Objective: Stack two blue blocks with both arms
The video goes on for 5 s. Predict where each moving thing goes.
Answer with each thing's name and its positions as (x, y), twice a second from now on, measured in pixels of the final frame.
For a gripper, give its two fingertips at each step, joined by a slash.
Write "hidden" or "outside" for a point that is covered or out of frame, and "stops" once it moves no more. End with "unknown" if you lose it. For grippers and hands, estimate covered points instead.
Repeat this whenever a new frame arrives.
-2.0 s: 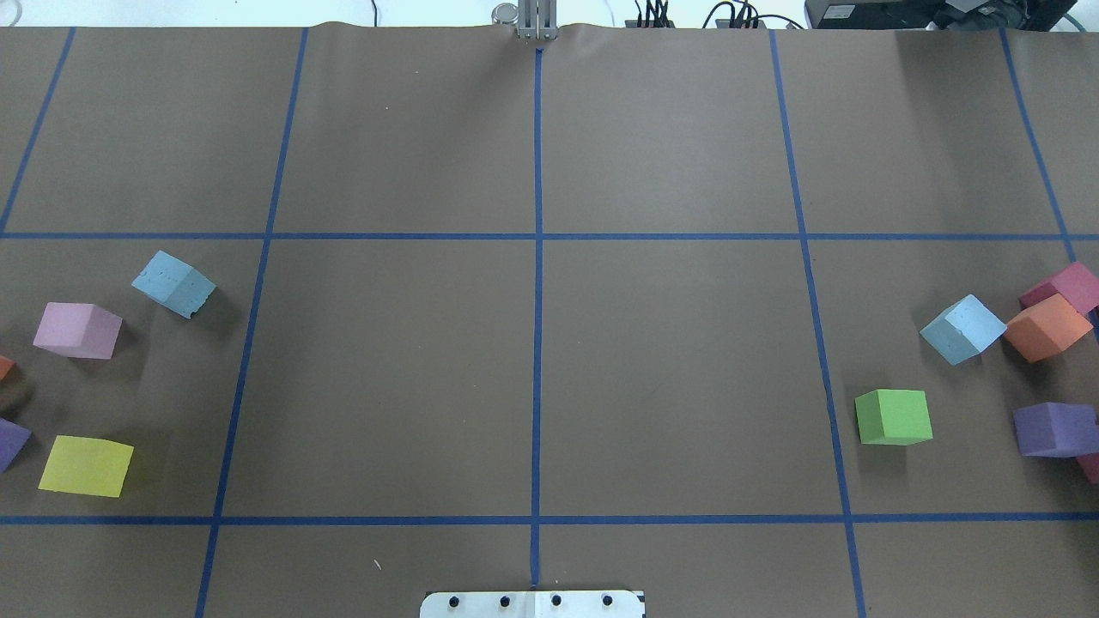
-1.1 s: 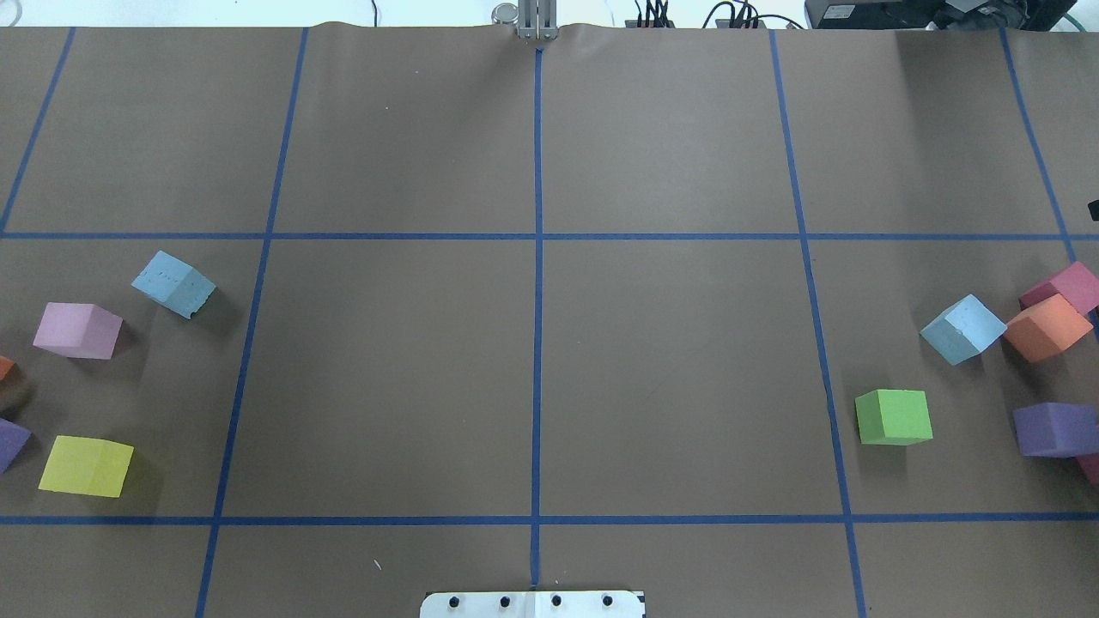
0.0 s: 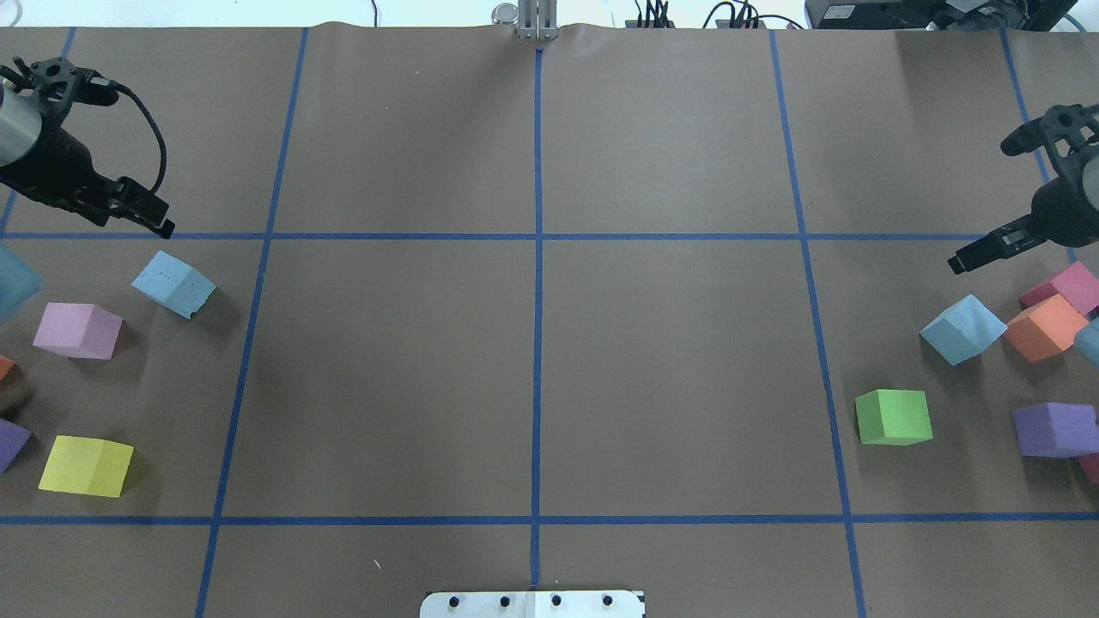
light blue block: (962, 330) (962, 330) (962, 330) (962, 330) (962, 330) (962, 330) (962, 330) (962, 330) (962, 329) (965, 328) (934, 306)
robot's left gripper: (107, 220)/(168, 233) (118, 230)/(177, 249) (128, 252)/(184, 272) (135, 262)/(191, 282) (137, 267)/(193, 287) (138, 269)/(194, 289) (140, 271)/(195, 291) (154, 272)/(206, 291) (169, 278)/(206, 291) stops
robot's right gripper: (956, 267)/(1011, 244) (955, 303)/(1006, 275) (945, 318)/(994, 288) (943, 327)/(990, 295) (952, 336)/(997, 301) (950, 336)/(994, 302) (945, 335)/(989, 302) (941, 335)/(981, 304) (940, 335)/(974, 309) (938, 336)/(971, 311) (937, 332)/(962, 313)

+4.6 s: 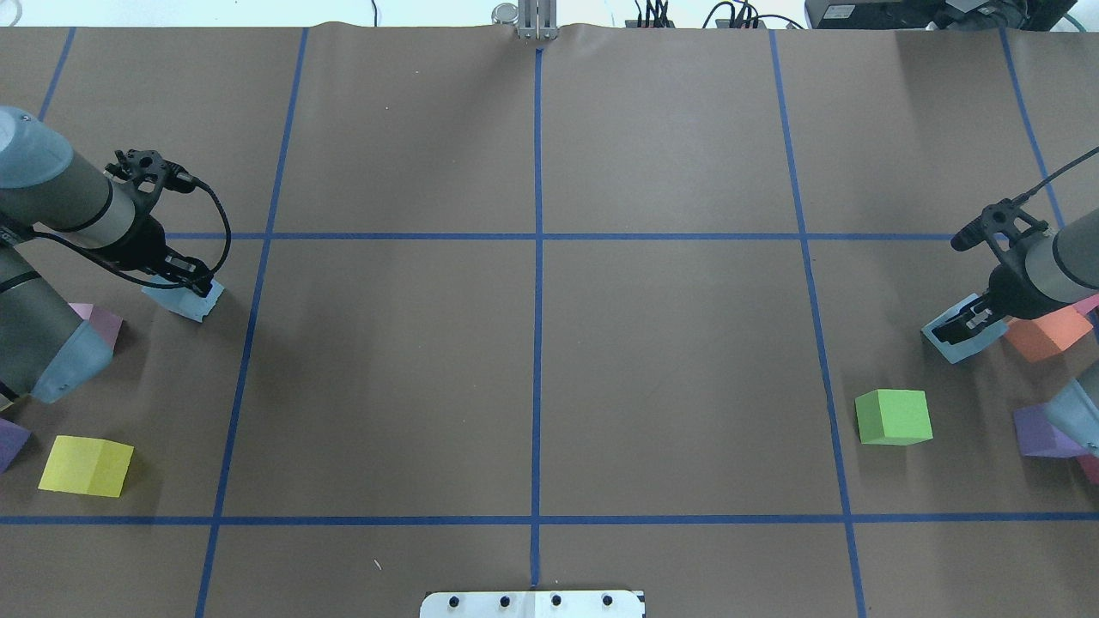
light blue block: (182, 288) (196, 275) (210, 262) (226, 239) (235, 213) (241, 207) (246, 206) (275, 204) (350, 218) (435, 253) (507, 281)
light blue block: (965, 328) (927, 301) (889, 274) (793, 257) (642, 274) (569, 293) (544, 307) stops
robot's left gripper: (173, 279)/(206, 291) (176, 275)/(208, 287) (190, 257)/(225, 263) (215, 233)/(253, 230) (220, 210)/(259, 203) (227, 205)/(266, 197) (230, 205)/(269, 196) (251, 199)/(290, 188) (333, 219)/(372, 207) (433, 255)/(472, 246) (487, 272)/(526, 266)
robot's right gripper: (939, 336)/(970, 312) (934, 331)/(959, 311) (887, 296)/(914, 278) (766, 250)/(801, 240) (619, 265)/(657, 262) (545, 286)/(583, 285) (525, 300)/(563, 300) (514, 296)/(572, 295) (534, 237)/(598, 240) (620, 205)/(684, 203) (647, 204)/(710, 201)

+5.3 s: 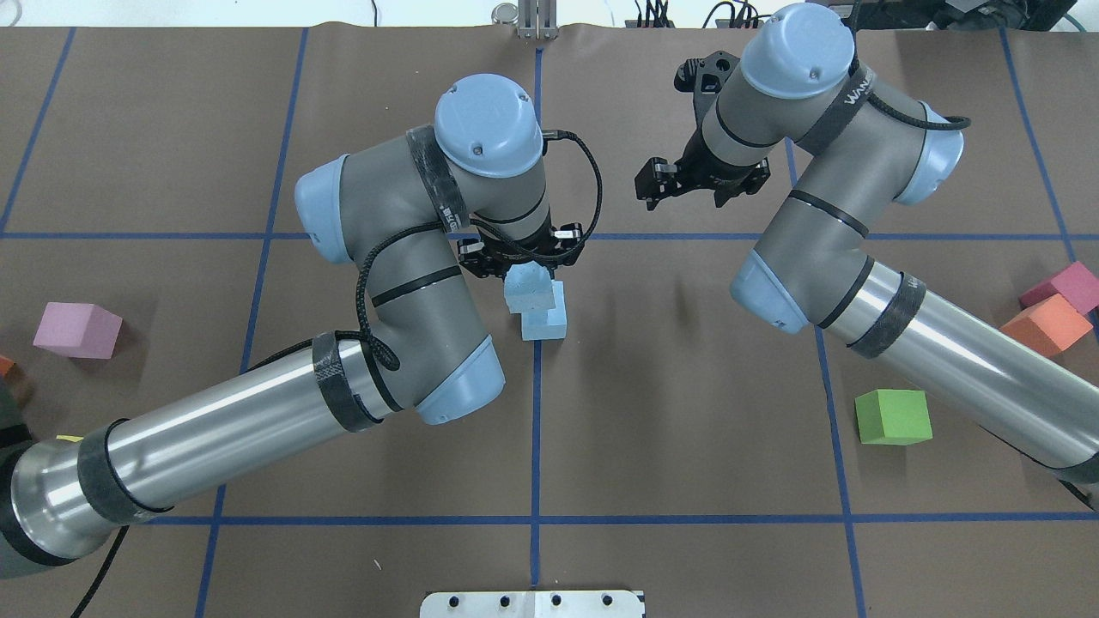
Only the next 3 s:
robot's left gripper: (507, 276)/(545, 271) (514, 284)/(552, 280) (510, 278)/(562, 273) (499, 266)/(567, 258) (411, 210)/(481, 201) (197, 134)/(266, 148) outside/(33, 144)
robot's right gripper: (651, 205)/(714, 202) (653, 207)/(715, 203) (653, 208)/(714, 204) (657, 205)/(718, 198) (708, 191)/(769, 186) (890, 149)/(954, 155) (1095, 193)/outside

